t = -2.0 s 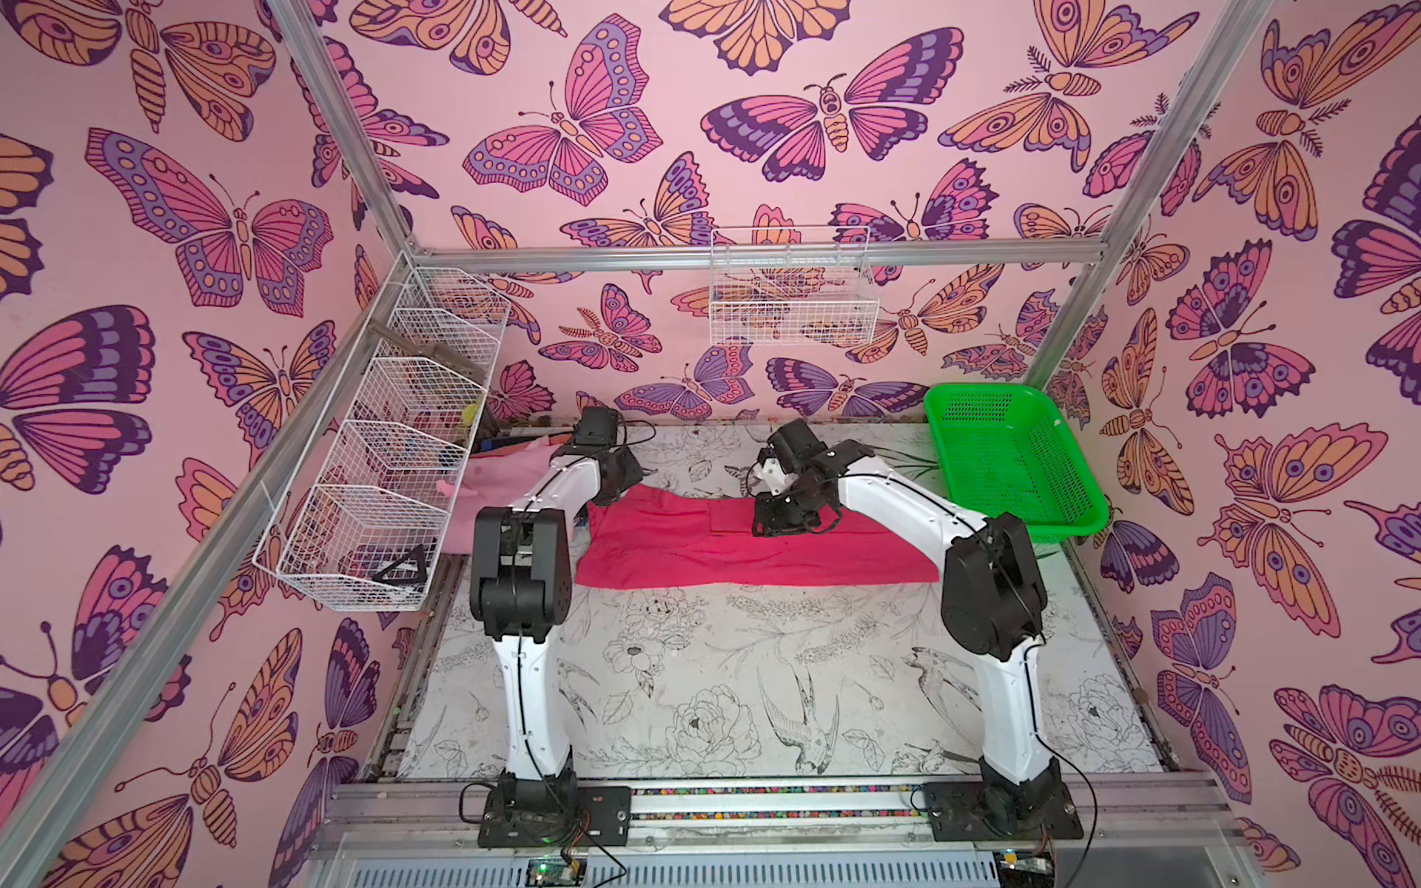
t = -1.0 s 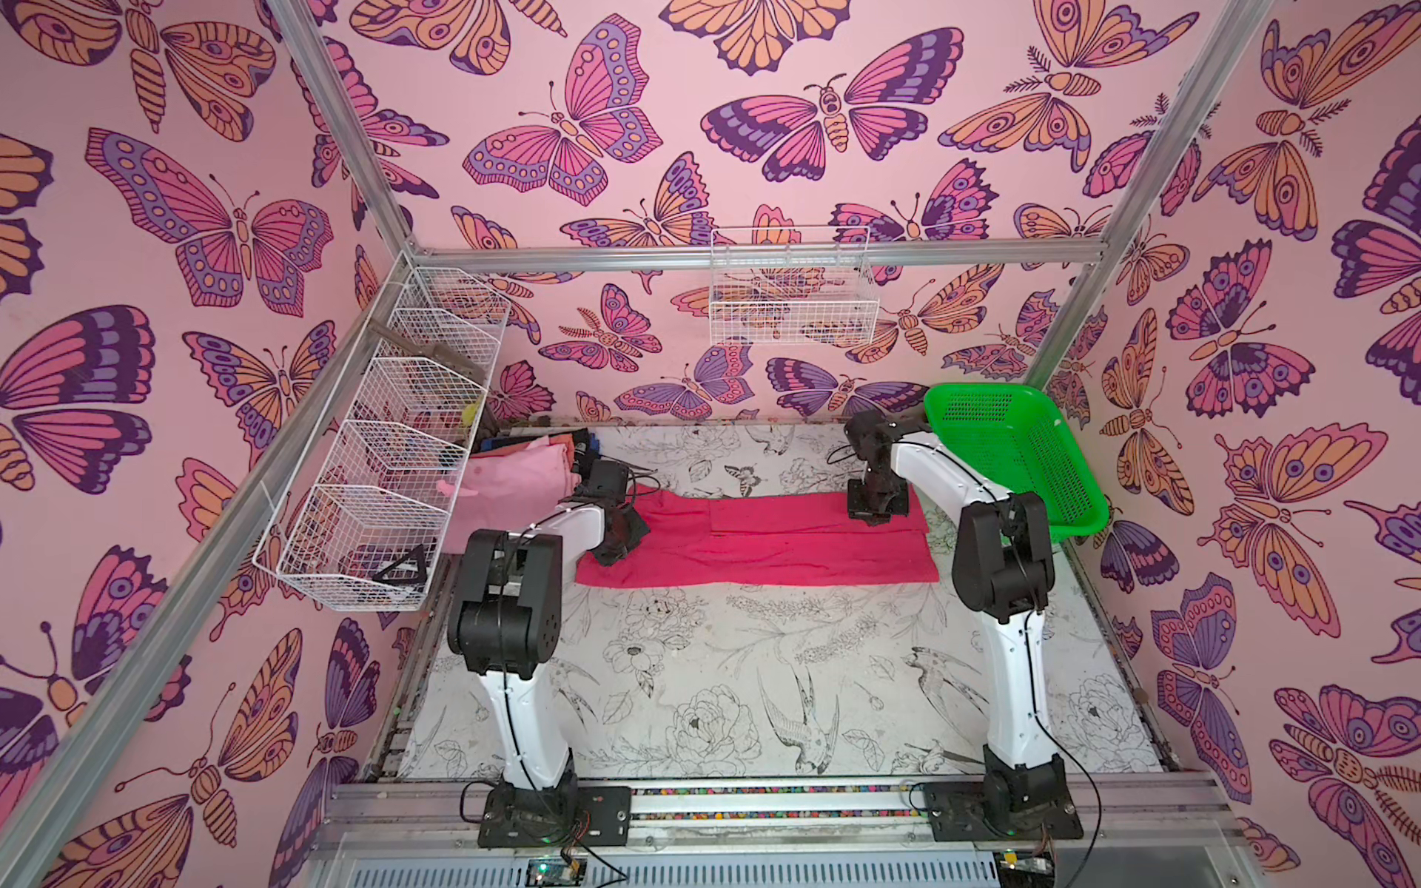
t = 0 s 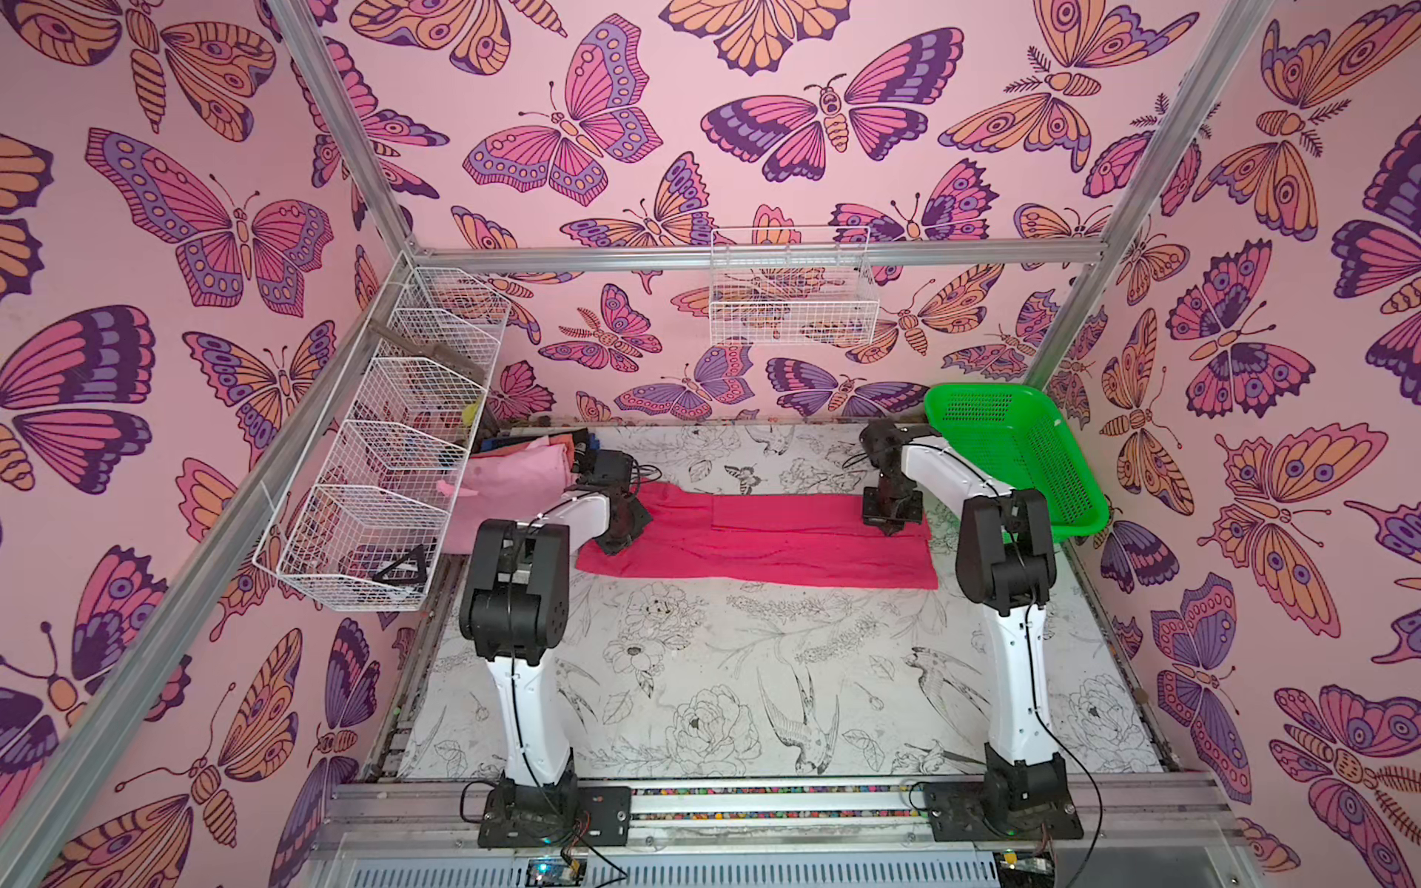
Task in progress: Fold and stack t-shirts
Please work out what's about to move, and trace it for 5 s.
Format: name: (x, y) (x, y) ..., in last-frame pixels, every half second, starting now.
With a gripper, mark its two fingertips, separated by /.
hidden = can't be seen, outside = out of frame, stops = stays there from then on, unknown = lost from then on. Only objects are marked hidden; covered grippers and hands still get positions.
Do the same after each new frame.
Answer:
magenta t-shirt: (757, 537) (759, 546) (762, 555) (769, 563) (778, 568) stops
robot's left gripper: (632, 533)/(632, 532) (631, 533)/(632, 532) (632, 532)/(633, 531) (637, 521)/(638, 520) (650, 506)/(651, 505) (660, 496)/(661, 495) stops
robot's right gripper: (886, 535)/(887, 535) (893, 555)/(894, 555) (899, 574)/(900, 574) (898, 600)/(898, 600) (892, 623)/(893, 623) (873, 637)/(874, 637) (879, 643)/(880, 643) (886, 641)/(887, 641) (905, 623)/(906, 622) stops

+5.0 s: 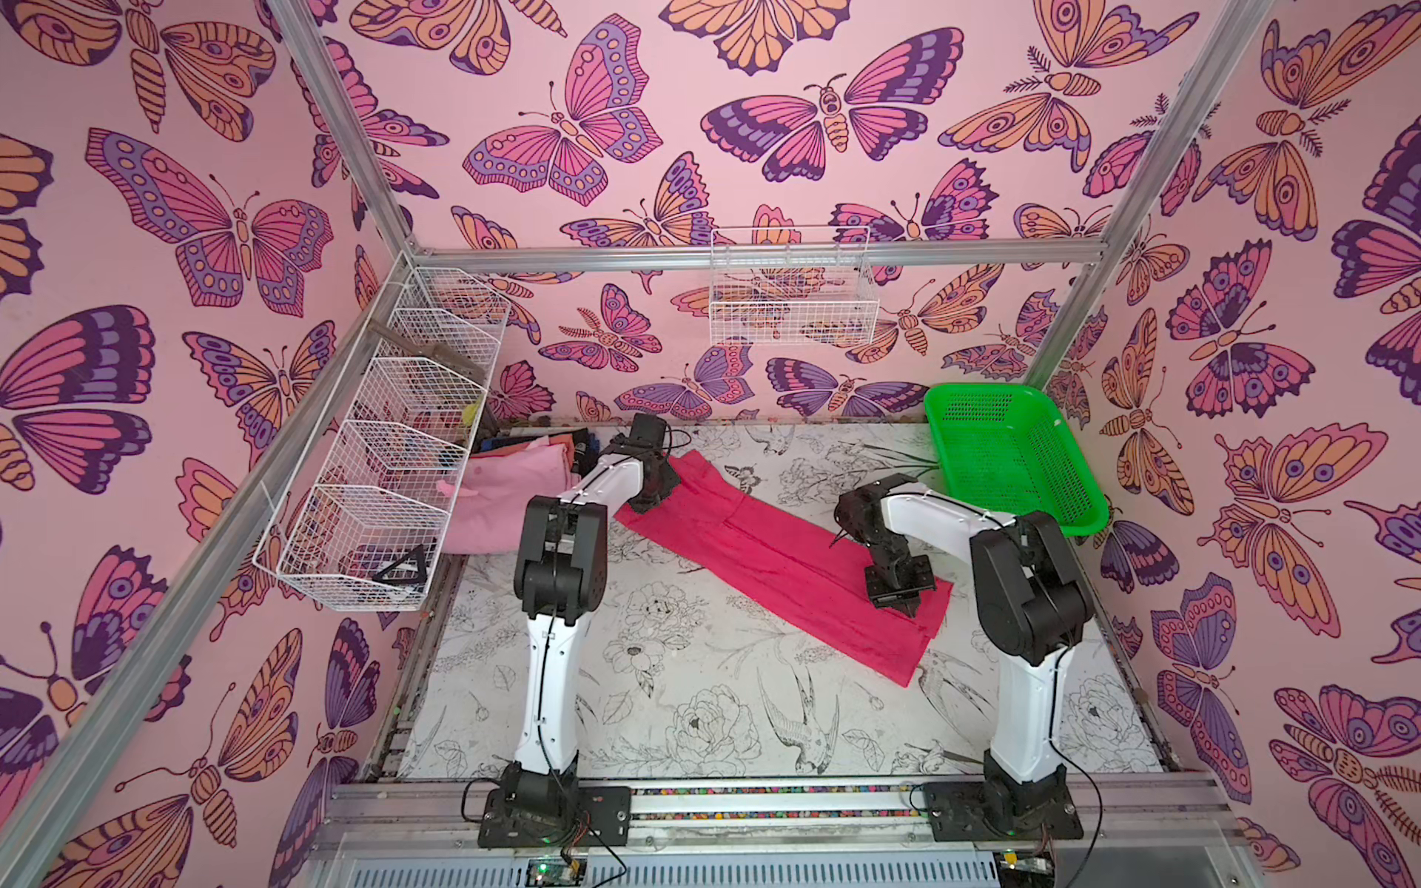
magenta t-shirt: (782, 568) (782, 568) (784, 568) (786, 568) (786, 569) (784, 573) (780, 580) (775, 588) (769, 596) (762, 602) (759, 604)
robot's left gripper: (661, 495)/(663, 494) (661, 495)/(663, 494) (662, 495)/(663, 494) (670, 486)/(671, 486) (675, 481)/(676, 480) (681, 478)/(682, 477) (691, 474)/(691, 473) (705, 471)/(706, 470) (723, 468)/(723, 468) (748, 468)/(749, 468) (755, 469)/(756, 469)
robot's right gripper: (911, 615)/(912, 615) (915, 610)/(916, 610) (919, 617)/(920, 616) (921, 633)/(922, 633) (906, 641)/(907, 641) (903, 655)/(904, 655) (885, 675)/(886, 674) (868, 699)/(869, 698) (852, 717)/(853, 716) (840, 729)/(841, 728) (830, 732)/(831, 731)

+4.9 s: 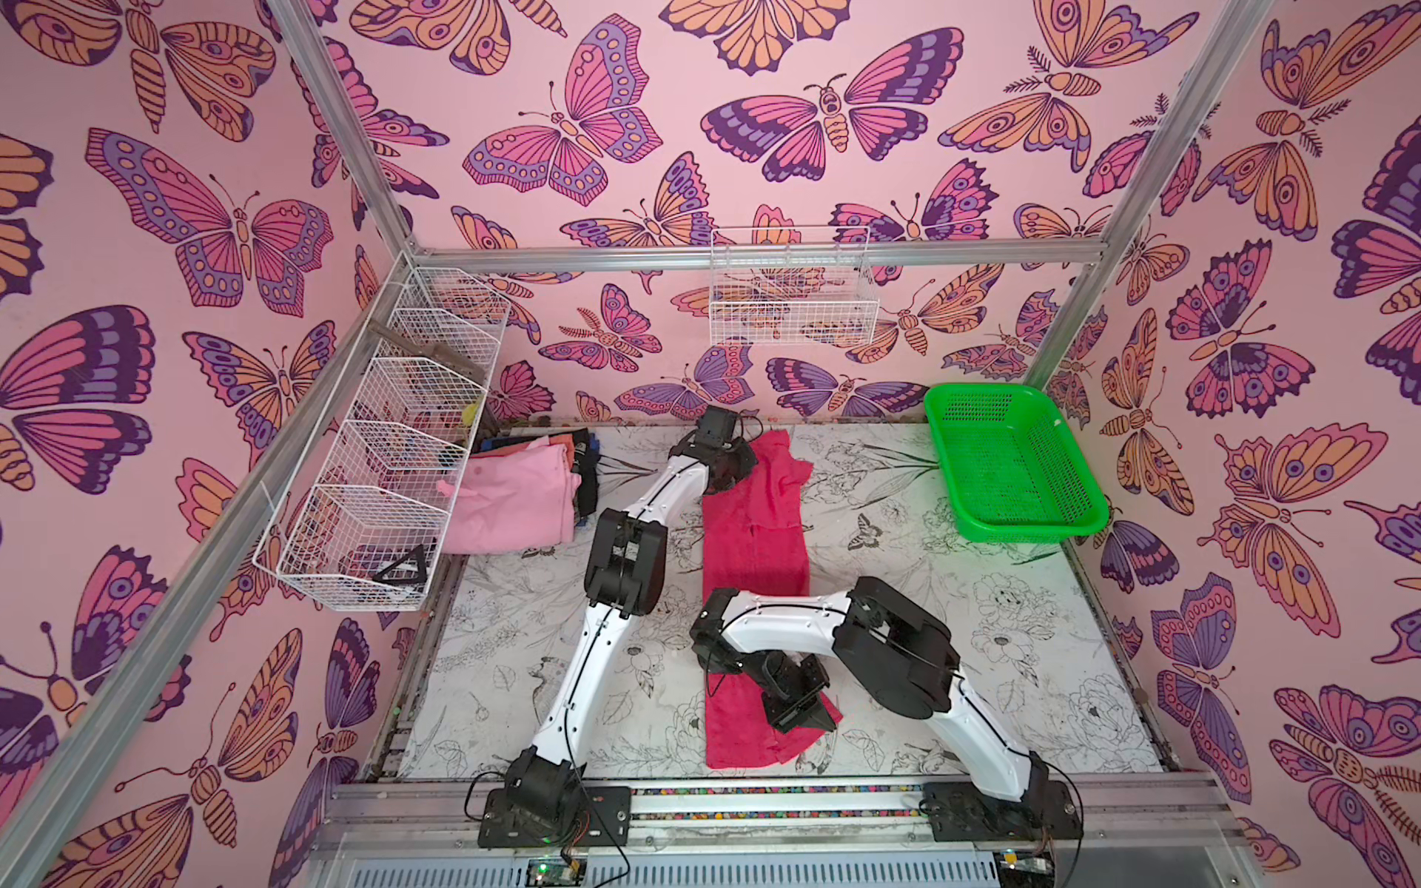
robot's left gripper: (753, 469)/(753, 468) (759, 470)/(760, 469) (761, 470)/(762, 469) (768, 476)/(769, 475) (770, 447)/(771, 446) (750, 477)/(751, 477) (727, 522)/(728, 521) stops
robot's right gripper: (832, 731)/(832, 730) (825, 733)/(825, 732) (825, 733)/(825, 732) (826, 730)/(827, 730) (820, 700)/(820, 700) (832, 645)/(833, 644) (863, 656)/(865, 655) (849, 715)/(891, 707) (808, 735)/(844, 724) (806, 734)/(834, 726) (814, 740)/(830, 735)

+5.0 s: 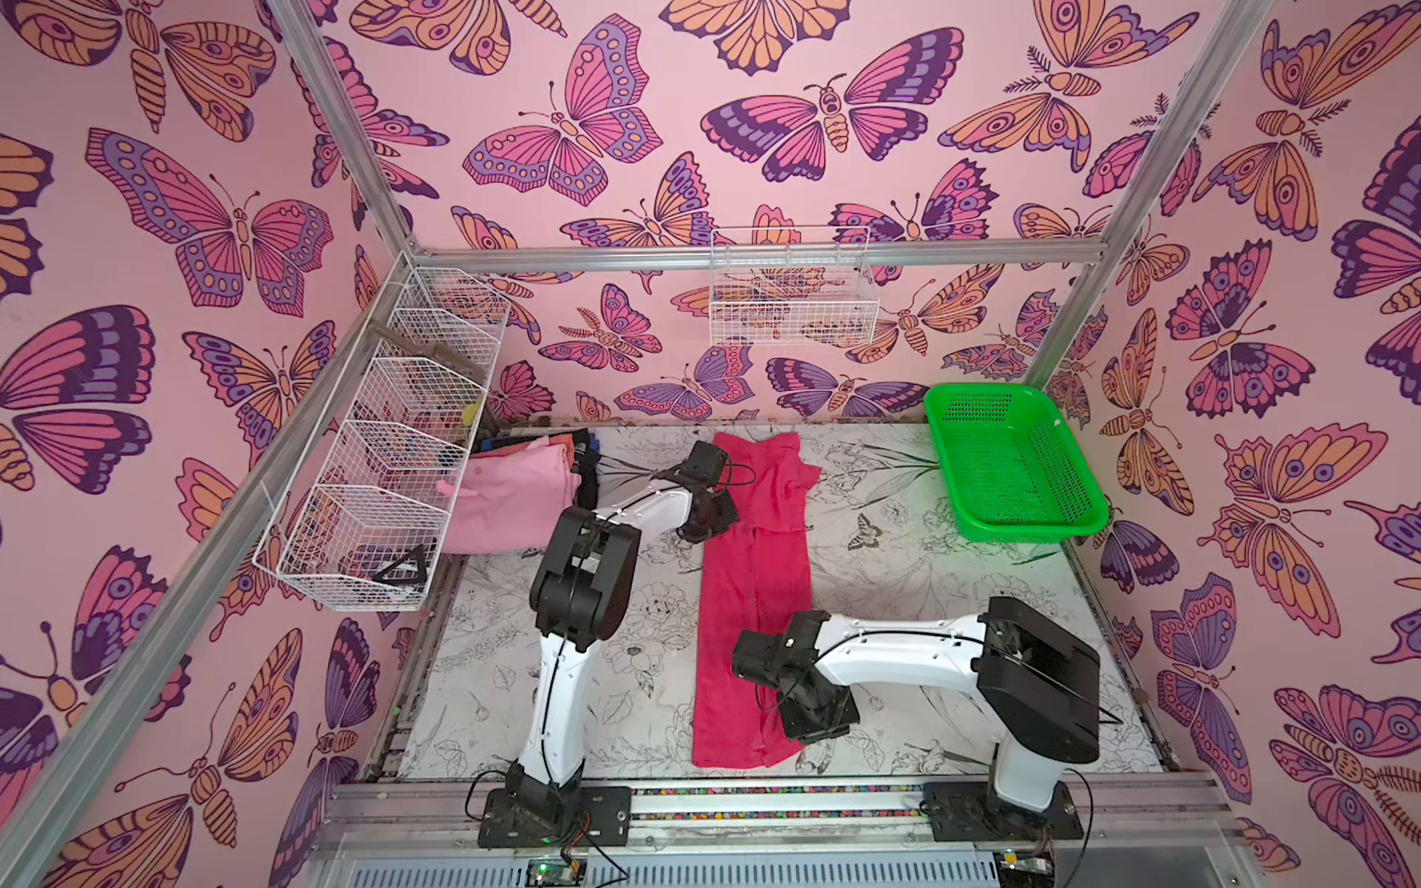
robot's left gripper: (724, 527)/(725, 526) (724, 527)/(725, 526) (724, 527)/(725, 526) (724, 527)/(725, 526) (724, 527)/(725, 526) (724, 527)/(725, 526) (724, 526)/(725, 526) (724, 527)/(725, 526) (724, 527)/(725, 526) (721, 525)/(722, 525) (672, 602)/(690, 593)
robot's right gripper: (814, 740)/(830, 735) (815, 743)/(829, 739) (817, 732)/(850, 724) (814, 713)/(847, 706) (813, 717)/(843, 710) (814, 718)/(820, 716) (819, 730)/(820, 730) (821, 747)/(822, 746) (814, 757)/(831, 750) (812, 721)/(855, 707) (862, 691)/(910, 705)

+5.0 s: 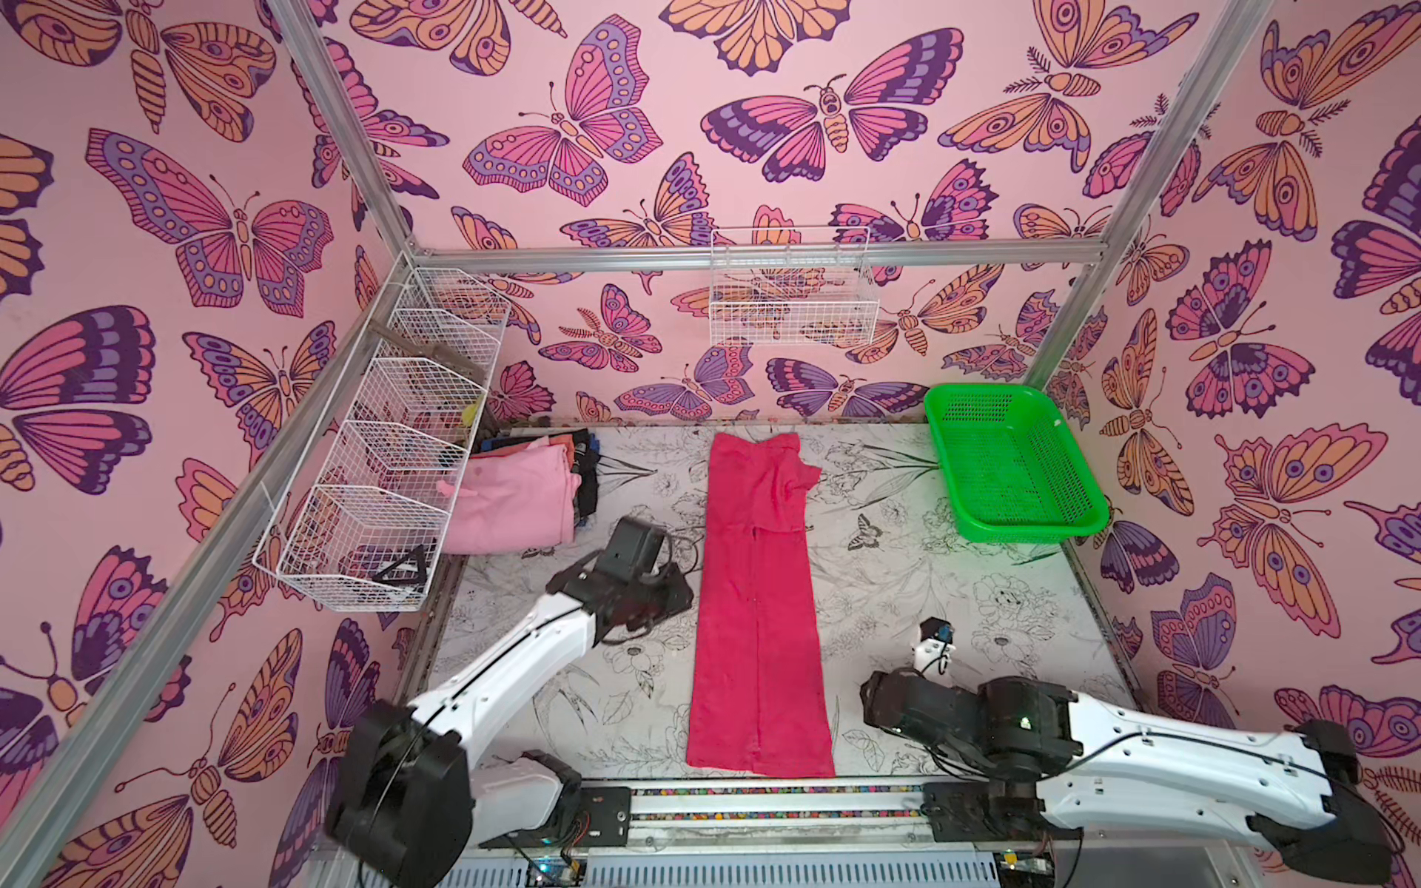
robot's left gripper: (673, 602)/(690, 592) (648, 687)/(668, 671) (654, 702)/(675, 685) (667, 698)/(687, 680) (675, 692)/(696, 675) (683, 700)/(702, 683) (681, 731)/(699, 712) (691, 736)/(710, 718) stops
robot's right gripper: (862, 691)/(910, 705) (835, 686)/(866, 715) (834, 691)/(855, 728) (836, 702)/(857, 744) (839, 727)/(866, 770) (835, 727)/(864, 768) (837, 723)/(864, 761) (845, 717)/(872, 755) (821, 716)/(853, 751) (810, 725)/(845, 759) (795, 733)/(830, 766)

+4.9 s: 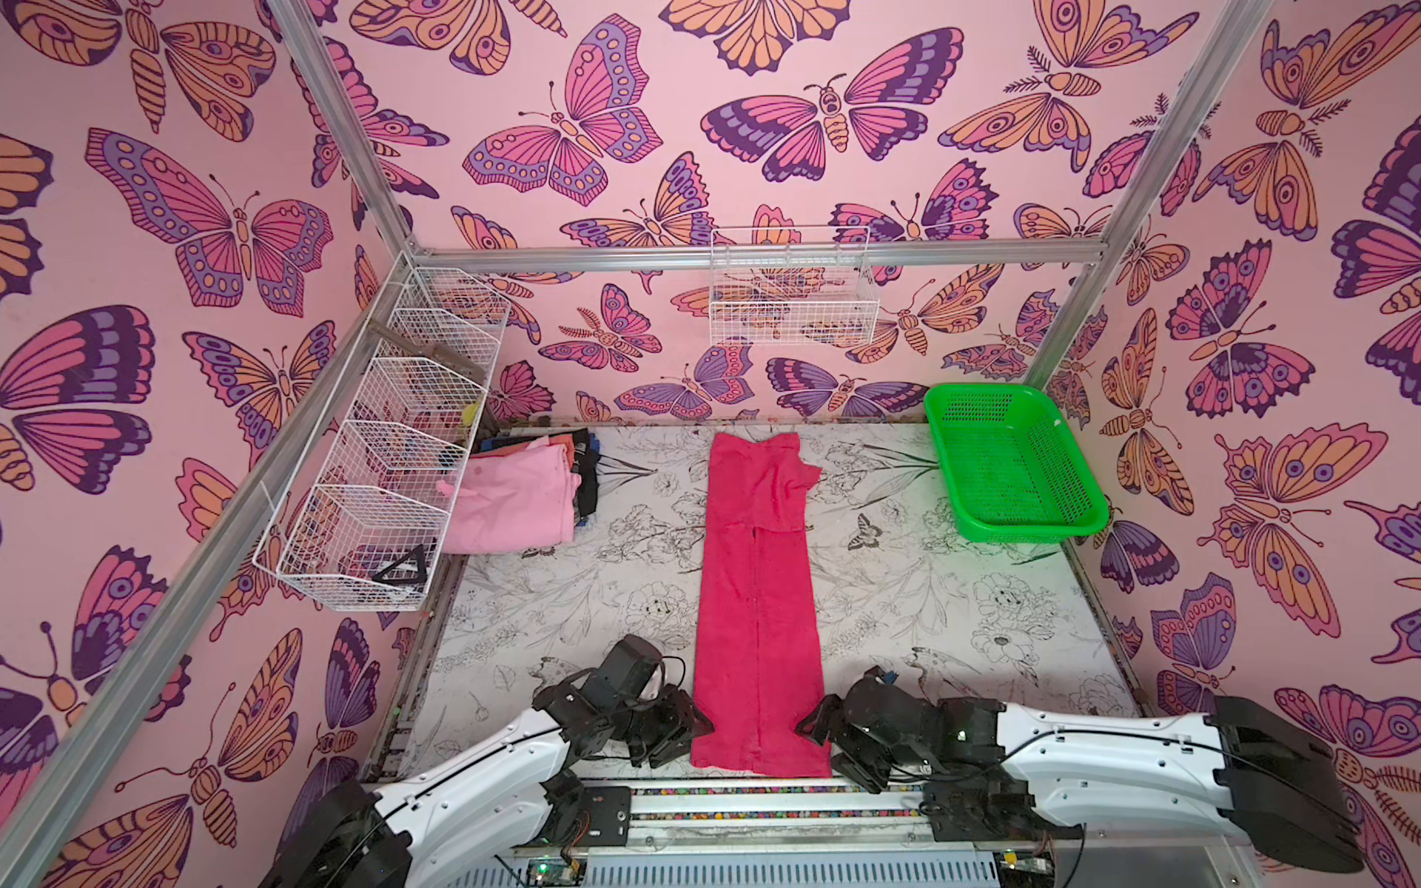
magenta t-shirt: (757, 610) (758, 610) (759, 610) (759, 610) (759, 610) (761, 609) (764, 603) (764, 594) (764, 580) (764, 564) (764, 554)
robot's left gripper: (691, 746)/(711, 728) (692, 747)/(712, 728) (693, 746)/(713, 729) (694, 751)/(714, 734) (697, 755)/(718, 739) (712, 736)/(714, 734) (717, 719)/(719, 717) (723, 705)/(726, 703) (738, 680)/(741, 678) (744, 638)/(746, 637) (728, 587)/(730, 586)
robot's right gripper: (798, 732)/(833, 765) (797, 738)/(829, 768) (807, 748)/(829, 769) (809, 749)/(829, 769) (819, 760)/(826, 767) (827, 763)/(828, 764) (846, 757)/(847, 757) (826, 723)/(828, 724) (832, 697)/(834, 697) (828, 647)/(829, 648) (809, 618)/(811, 618)

